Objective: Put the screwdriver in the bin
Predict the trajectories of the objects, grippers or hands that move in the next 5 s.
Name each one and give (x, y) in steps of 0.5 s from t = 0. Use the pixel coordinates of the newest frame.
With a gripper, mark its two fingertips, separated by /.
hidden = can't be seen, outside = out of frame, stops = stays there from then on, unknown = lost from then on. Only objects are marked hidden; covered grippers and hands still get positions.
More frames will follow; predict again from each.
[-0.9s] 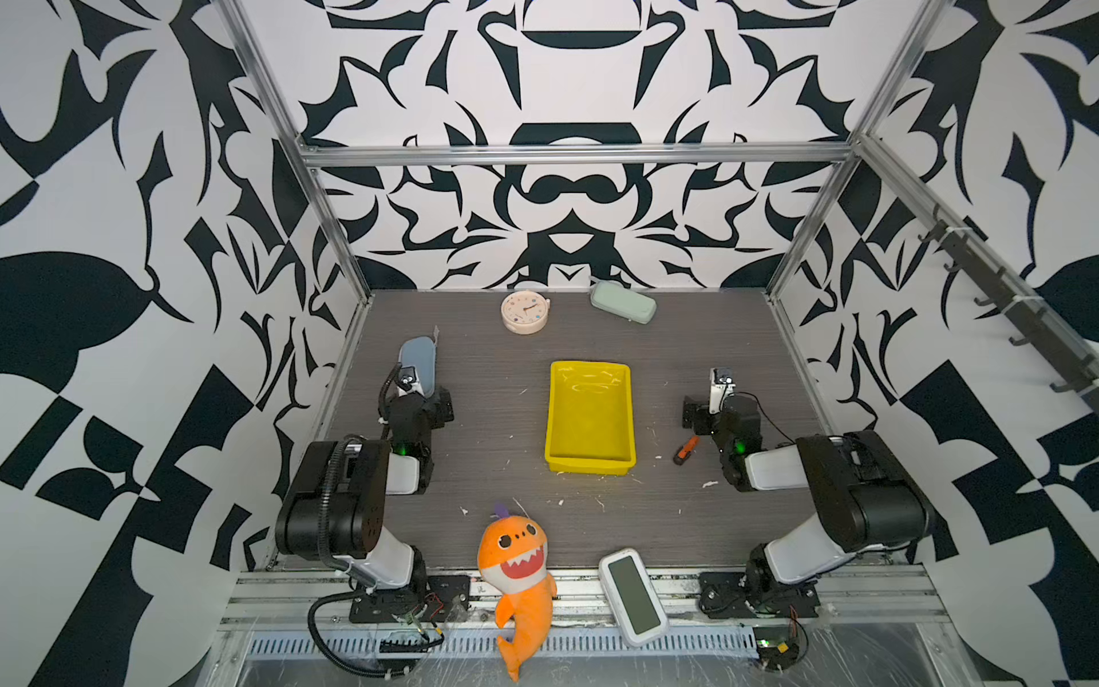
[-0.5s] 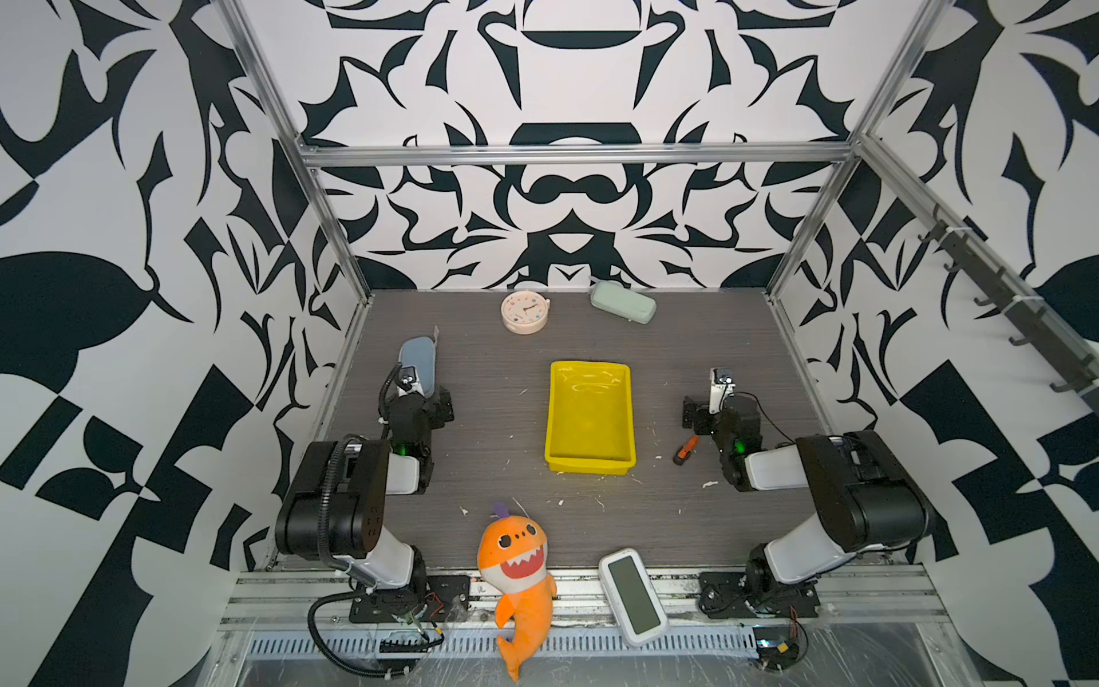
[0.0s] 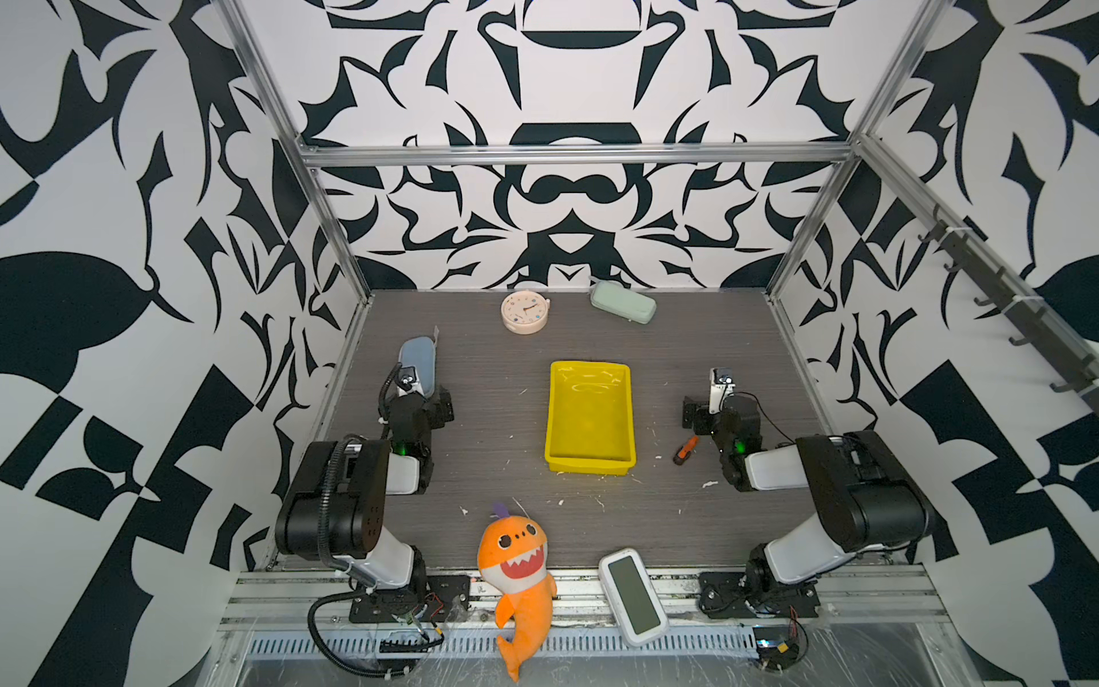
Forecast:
left gripper: (388, 393)/(443, 390) (388, 393)/(443, 390) (381, 393)/(439, 381) (415, 377)/(468, 374) (392, 419)/(448, 412) (401, 427)/(453, 423) (419, 417)/(465, 415) (420, 418)/(465, 415) (442, 408)/(479, 405) (494, 386)/(518, 384) (524, 376)/(541, 374)
right gripper: (689, 400)/(745, 397) (687, 400)/(744, 395) (670, 384)/(730, 378) (671, 386)/(728, 380) (692, 411)/(736, 401) (688, 423)/(722, 408) (675, 431)/(705, 414) (671, 434)/(698, 418) stops

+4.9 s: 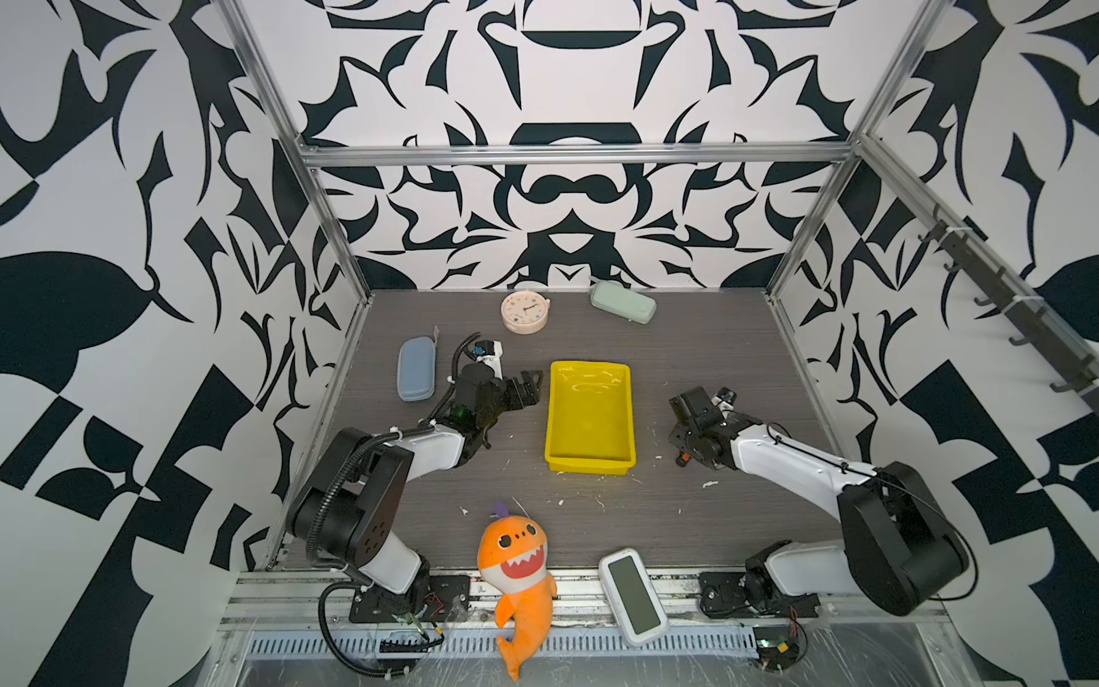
orange-handled screwdriver: (692, 447) (685, 441) (677, 431) hidden hidden (591, 431) stops
left gripper: (524, 376)/(541, 374) (527, 374)/(544, 373) (529, 374)/(546, 373) (529, 374)/(546, 373) (529, 374)/(546, 373) (531, 373)/(548, 371) (531, 373)/(548, 371) (531, 373)/(548, 371) (531, 372)/(548, 370) (494, 363)/(518, 360) (437, 375)/(477, 370)
right gripper: (673, 433)/(694, 417) (670, 440)/(689, 428) (663, 424)/(678, 413) (604, 415)/(616, 406) (555, 410)/(565, 401) (546, 409)/(563, 392) (594, 393)/(628, 380) (655, 384)/(703, 377) (700, 394)/(760, 403) (697, 392)/(761, 401) (692, 391)/(754, 394)

